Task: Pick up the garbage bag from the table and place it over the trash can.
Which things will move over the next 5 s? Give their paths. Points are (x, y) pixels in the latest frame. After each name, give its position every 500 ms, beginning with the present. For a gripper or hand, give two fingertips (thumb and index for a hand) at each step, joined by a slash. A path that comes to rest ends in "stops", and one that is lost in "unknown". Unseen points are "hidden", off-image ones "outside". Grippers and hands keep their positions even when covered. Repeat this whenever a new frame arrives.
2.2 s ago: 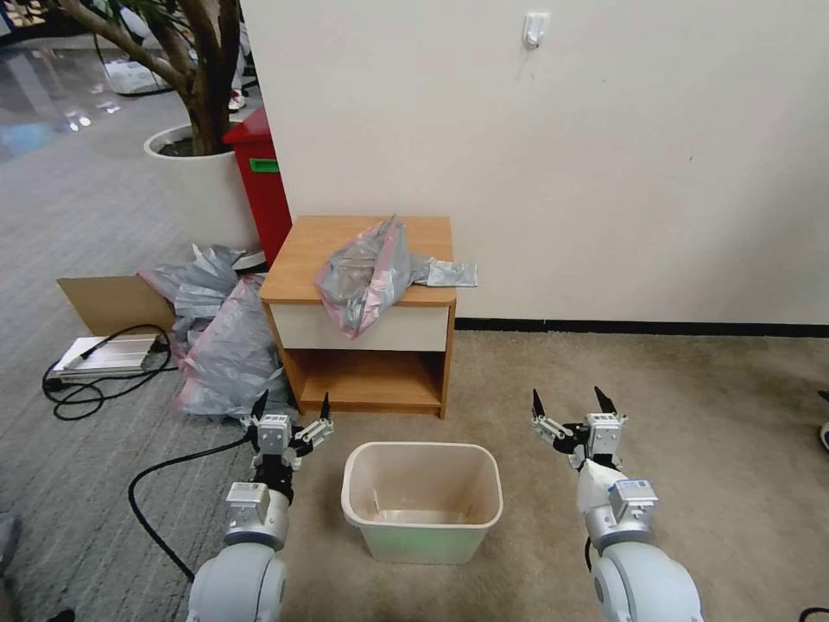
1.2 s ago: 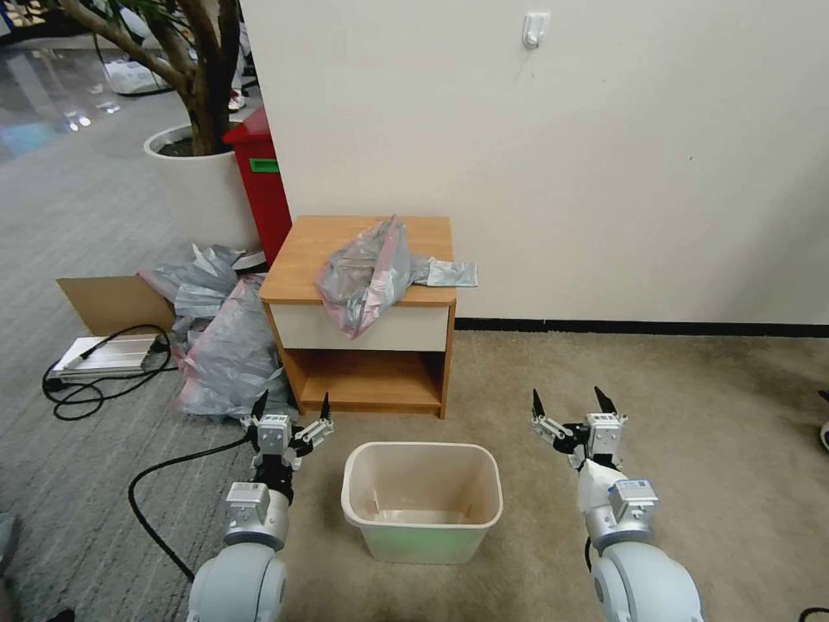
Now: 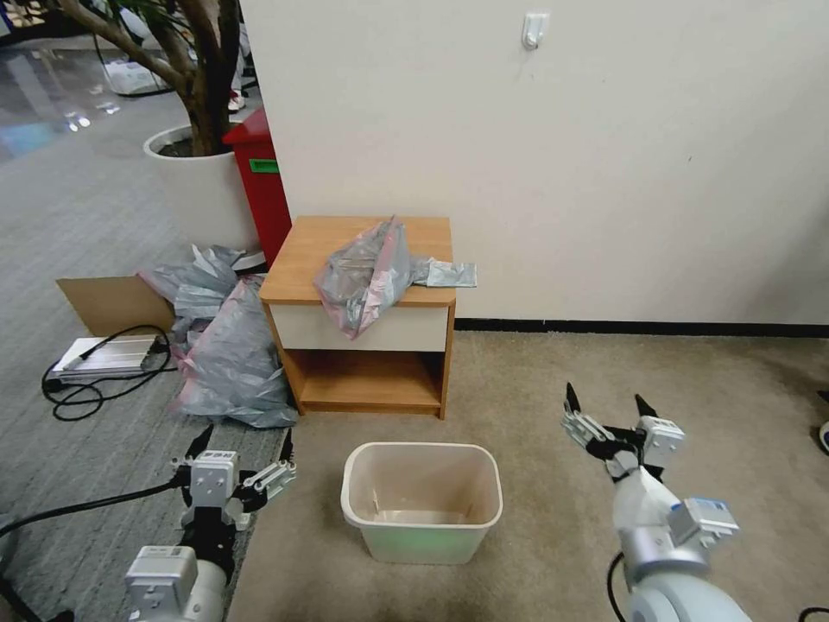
gray garbage bag with pink edge: (377, 276) (377, 276) (377, 276) (377, 276) (377, 284) (377, 293) (362, 381) (364, 472) (370, 476) stops
robot's left gripper: (215, 426)/(292, 429) (217, 424)/(293, 426) (193, 429)/(271, 429) (194, 430)/(272, 428) (196, 424)/(275, 425) (201, 419)/(279, 421) (202, 411)/(281, 415) (203, 407)/(282, 411) (206, 408)/(284, 411) (229, 416)/(303, 423) (285, 434)/(336, 443)
robot's right gripper: (633, 396)/(567, 384) (556, 337)/(520, 316) (488, 302)/(474, 270) (472, 287)/(466, 264) (468, 277)/(467, 273) (470, 289)/(469, 289) (434, 383)/(433, 383) (452, 448)/(452, 448) (469, 469)/(460, 462) (491, 472)/(457, 450) (509, 465)/(468, 439)

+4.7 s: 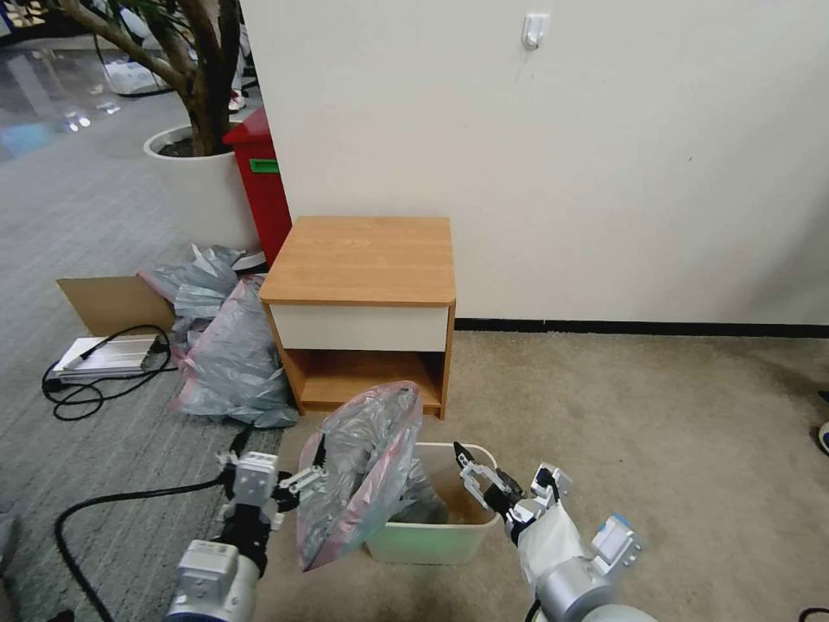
gray garbage bag with pink edge: (368, 474) (374, 473) (385, 473) (392, 477) (392, 479) (384, 454) (380, 445) (378, 444) (387, 439) (399, 444) (404, 442)
beige plastic trash can: (422, 502) (422, 502) (422, 502) (421, 504) (418, 503) (398, 480) (392, 473) (390, 473) (385, 468) (390, 459) (400, 454)
human hand: outside outside outside outside outside outside outside (819, 131)/(797, 131) (811, 131)/(807, 148) outside outside
robot's left gripper: (257, 424)/(327, 435) (299, 445)/(343, 454) (321, 454)/(360, 463) (334, 468)/(362, 475) (344, 465)/(351, 466) (326, 429)/(331, 430) (322, 421)/(327, 422) (317, 423)/(321, 424) (310, 429)/(315, 430) (313, 427)/(318, 427) (320, 425)/(325, 425)
robot's right gripper: (497, 472)/(457, 446) (512, 465)/(470, 438) (505, 465)/(463, 439) (503, 468)/(461, 441) (503, 455)/(459, 432) (469, 427)/(424, 411) (442, 436)/(410, 423) (426, 430)/(420, 428) (465, 406)/(465, 406) (488, 418)/(488, 418) (490, 425)/(490, 425)

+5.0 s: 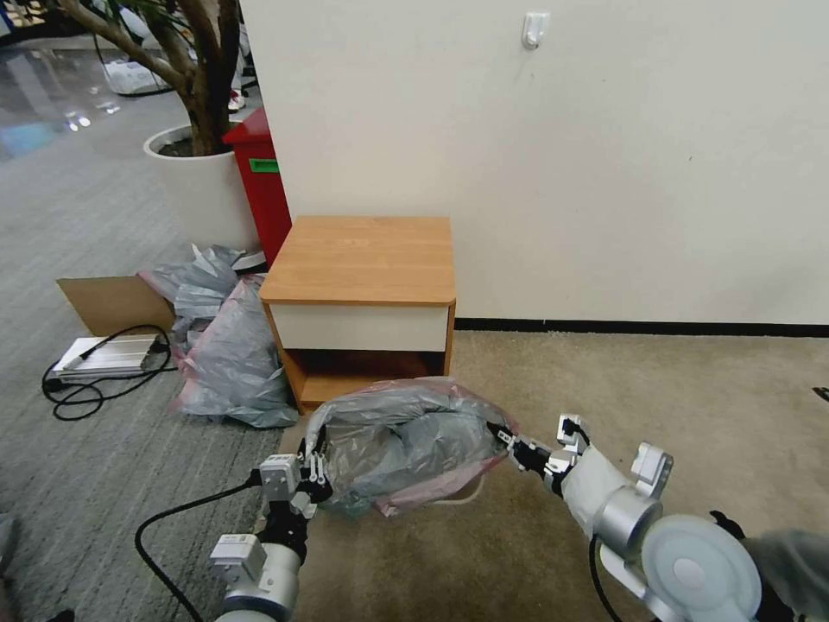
gray garbage bag with pink edge: (404, 442) (412, 451) (414, 453) (405, 442) (392, 427) (392, 422) (394, 422) (395, 423) (396, 425) (399, 428) (408, 428)
beige plastic trash can: (400, 454) (407, 465) (409, 458) (401, 443) (389, 428) (387, 424) (388, 424) (389, 424) (390, 425) (394, 428) (408, 428)
robot's left gripper: (320, 425)/(325, 425) (328, 430)/(332, 430) (327, 421)/(332, 420) (321, 423)/(325, 422) (305, 416)/(309, 414) (305, 413)/(309, 411) (310, 413)/(313, 411) (313, 417)/(316, 416) (313, 413)/(316, 412) (318, 413)/(322, 411) (329, 414)/(332, 412)
robot's right gripper: (490, 425)/(490, 425) (500, 418)/(500, 418) (513, 439)/(513, 439) (495, 435)/(495, 435) (517, 426)/(500, 415) (501, 429)/(486, 397) (481, 410)/(473, 395) (489, 403)/(489, 403) (495, 436)/(495, 436) (489, 446)/(489, 446) (497, 454)/(497, 454)

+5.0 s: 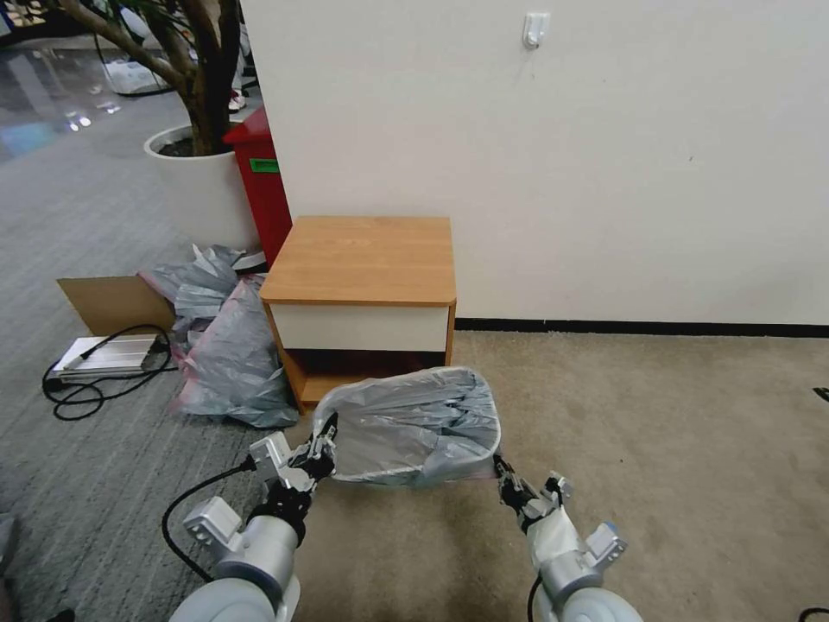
gray garbage bag with pink edge: (408, 428) (395, 438) (388, 451) (392, 445) (401, 443) (412, 446) (416, 443) (418, 443) (418, 451) (418, 460) (418, 469)
beige plastic trash can: (408, 428) (395, 438) (388, 451) (392, 445) (401, 443) (412, 446) (416, 443) (418, 443) (418, 451) (418, 460) (418, 469)
robot's left gripper: (329, 414)/(332, 412) (305, 408)/(309, 406) (317, 415)/(322, 415) (320, 400)/(325, 401) (331, 393)/(336, 394) (345, 394)/(350, 395) (345, 389)/(350, 390) (352, 386)/(357, 387) (349, 387)/(354, 388) (330, 400)/(334, 400) (341, 434)/(344, 433)
robot's right gripper: (497, 454)/(497, 454) (531, 431)/(512, 426) (440, 380)/(418, 401) (393, 442)/(391, 446) (388, 427)/(386, 431) (379, 426)/(377, 430) (383, 429)/(383, 429) (383, 427)/(383, 427) (384, 423)/(384, 423) (382, 422)/(382, 423) (432, 391)/(432, 391)

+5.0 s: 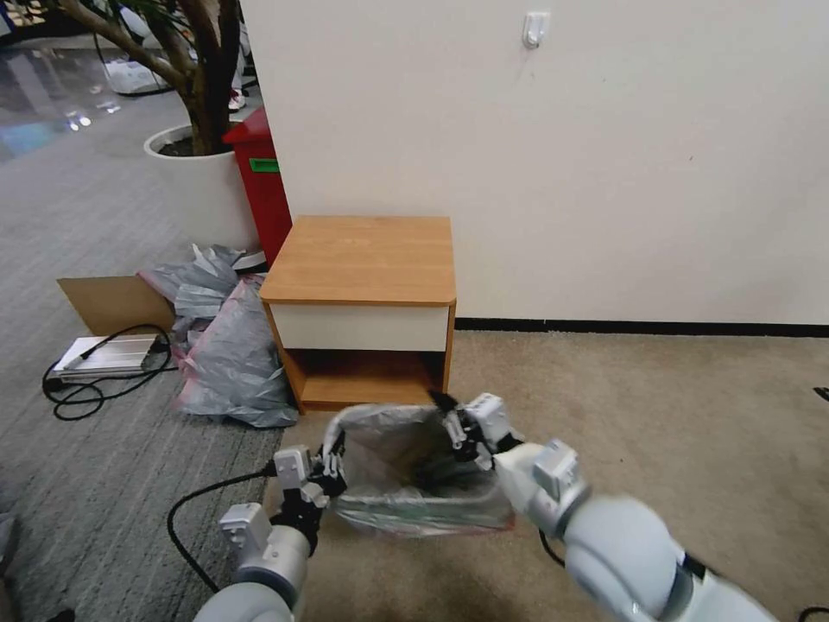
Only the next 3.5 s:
gray garbage bag with pink edge: (418, 469) (442, 518) (435, 539) (435, 526) stops
beige plastic trash can: (418, 469) (440, 517) (434, 539) (434, 525) stops
robot's left gripper: (341, 434)/(344, 433) (362, 478)/(366, 477) (358, 490)/(368, 489) (331, 483)/(372, 479) (208, 422)/(280, 420) (171, 427)/(250, 432) stops
robot's right gripper: (432, 391)/(432, 391) (530, 380)/(501, 385) (562, 383)/(498, 389) (564, 384)/(497, 390) (615, 411)/(545, 409) (639, 435)/(565, 430) stops

